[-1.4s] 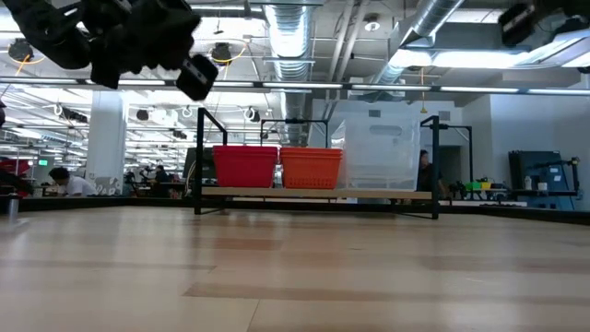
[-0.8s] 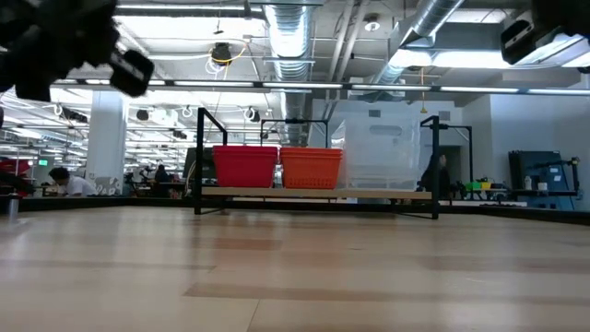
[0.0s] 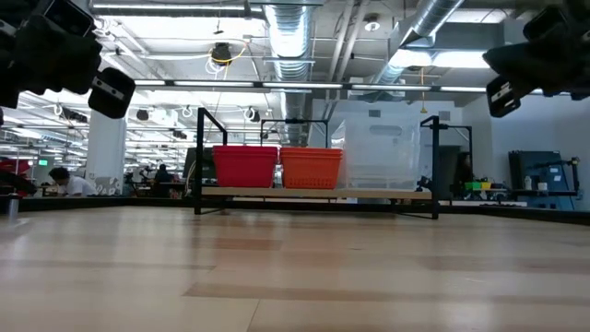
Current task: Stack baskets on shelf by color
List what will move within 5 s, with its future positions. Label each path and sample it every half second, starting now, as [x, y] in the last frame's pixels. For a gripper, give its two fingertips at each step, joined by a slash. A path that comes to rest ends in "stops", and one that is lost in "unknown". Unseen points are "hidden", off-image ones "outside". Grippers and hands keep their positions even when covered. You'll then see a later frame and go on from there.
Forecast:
left gripper: [101, 45]/[100, 58] [113, 51]/[110, 57] stops
right gripper: [484, 53]/[485, 59] [471, 71]/[473, 77] stops

